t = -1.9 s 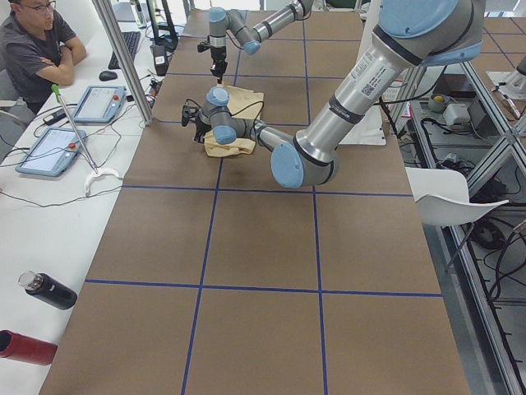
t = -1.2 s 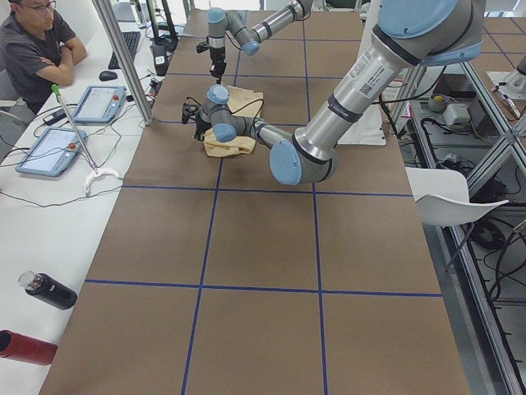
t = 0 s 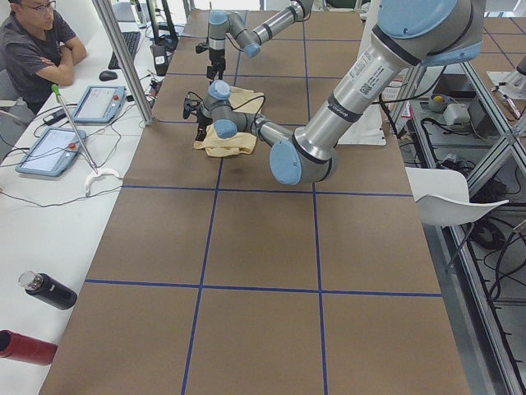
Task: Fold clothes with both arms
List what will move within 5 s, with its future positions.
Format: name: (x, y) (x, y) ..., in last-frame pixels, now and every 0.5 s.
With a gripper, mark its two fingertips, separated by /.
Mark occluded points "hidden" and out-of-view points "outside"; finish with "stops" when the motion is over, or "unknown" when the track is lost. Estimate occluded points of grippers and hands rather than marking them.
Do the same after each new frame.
yellow shirt: (232, 123) (232, 123) (232, 123) (232, 123) (232, 123) (232, 123) (232, 123) (232, 123) (233, 123) (239, 122) (246, 121)
robot's left gripper: (198, 140)/(199, 124) (201, 133)/(202, 117) (205, 126)/(206, 110) (205, 128)/(207, 111) (206, 131)/(208, 114) stops
robot's right gripper: (213, 86)/(220, 81) (223, 85)/(230, 81) (244, 92)/(251, 88) (252, 100)/(259, 94) (254, 100)/(261, 94) (255, 100)/(261, 95) (257, 100)/(259, 98) (261, 98)/(261, 98) (266, 100)/(266, 99) (272, 100)/(272, 100) (287, 101)/(287, 101)

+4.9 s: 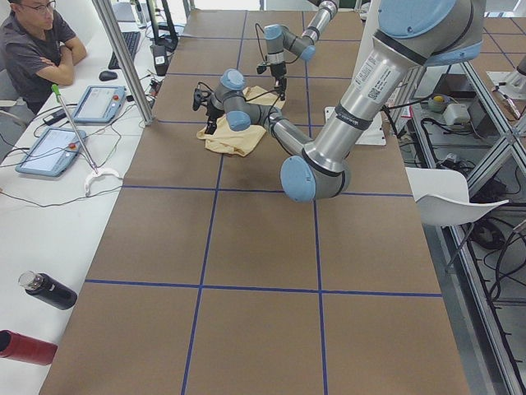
yellow shirt: (243, 121) (258, 121) (269, 121) stops
robot's left gripper: (207, 133)/(208, 117) (206, 134)/(208, 117) (207, 134)/(208, 117) (208, 136)/(209, 119) (212, 137)/(213, 119) (235, 140)/(236, 122) (249, 148)/(250, 131) (250, 152)/(251, 137) (251, 154)/(251, 140) (251, 154)/(251, 142) (252, 153)/(252, 145)
robot's right gripper: (284, 101)/(284, 101) (303, 105)/(303, 105) (317, 111)/(317, 111) (318, 114)/(320, 111) (286, 101)/(294, 96) (254, 80)/(263, 77) (245, 72)/(253, 70) stops

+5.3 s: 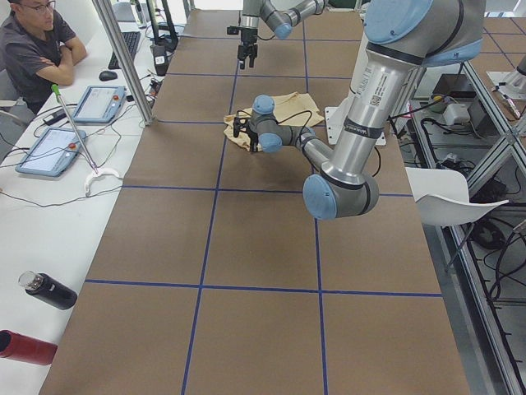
yellow shirt: (272, 121) (272, 121) (269, 121) (266, 122) (261, 123) (256, 126) (251, 128) stops
robot's left gripper: (252, 152)/(252, 145) (252, 149)/(252, 148) (250, 146)/(250, 145) (235, 142)/(235, 141) (218, 139)/(218, 139) (207, 140)/(207, 139) (202, 140)/(202, 140) (196, 140)/(197, 128) (198, 146)/(201, 128) (203, 154)/(209, 136) (205, 159)/(211, 141)
robot's right gripper: (243, 70)/(251, 68) (243, 70)/(251, 68) (243, 69)/(251, 68) (243, 69)/(252, 67) (244, 68)/(252, 67) (244, 68)/(252, 67) (244, 68)/(252, 67) (244, 69)/(251, 67) (253, 80)/(256, 76) (263, 97)/(263, 88) (272, 112)/(270, 100)

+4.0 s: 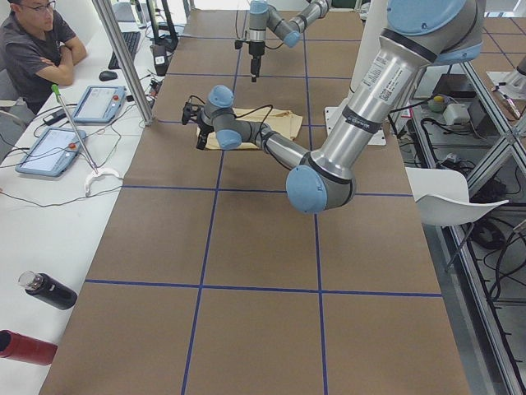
robot's left gripper: (198, 147)/(202, 129) (204, 155)/(209, 137) (205, 159)/(211, 141) stops
robot's right gripper: (254, 82)/(257, 78) (264, 98)/(264, 89) (272, 113)/(271, 102) (277, 118)/(275, 105) (280, 116)/(278, 103) (281, 116)/(279, 102) (283, 109)/(280, 96) (282, 106)/(278, 93) (277, 109)/(273, 97) (269, 111)/(265, 98) (263, 114)/(259, 101)

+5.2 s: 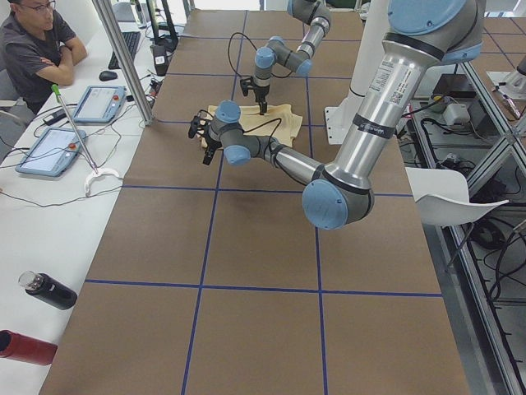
robot's right gripper: (262, 115)/(258, 103) (261, 114)/(257, 102) (258, 111)/(254, 99) (255, 108)/(253, 96) (253, 105)/(251, 92) (247, 101)/(244, 89) (237, 106)/(235, 94) (236, 111)/(233, 99) (236, 111)/(234, 99) (232, 103)/(231, 92) (230, 99)/(229, 88)

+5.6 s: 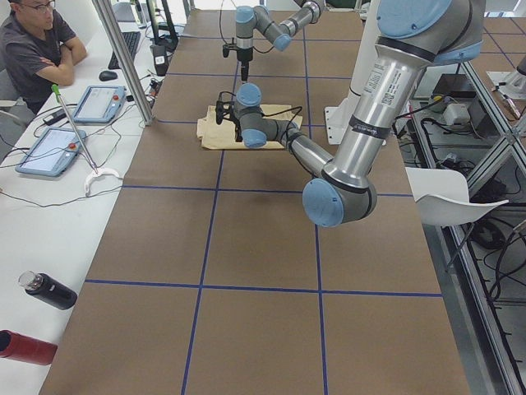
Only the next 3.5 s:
robot's left gripper: (235, 140)/(236, 121) (268, 137)/(264, 119) (284, 143)/(278, 127) (289, 146)/(283, 131) (290, 149)/(285, 134) (291, 150)/(286, 135) stops
robot's right gripper: (244, 88)/(245, 80) (256, 87)/(260, 80) stops

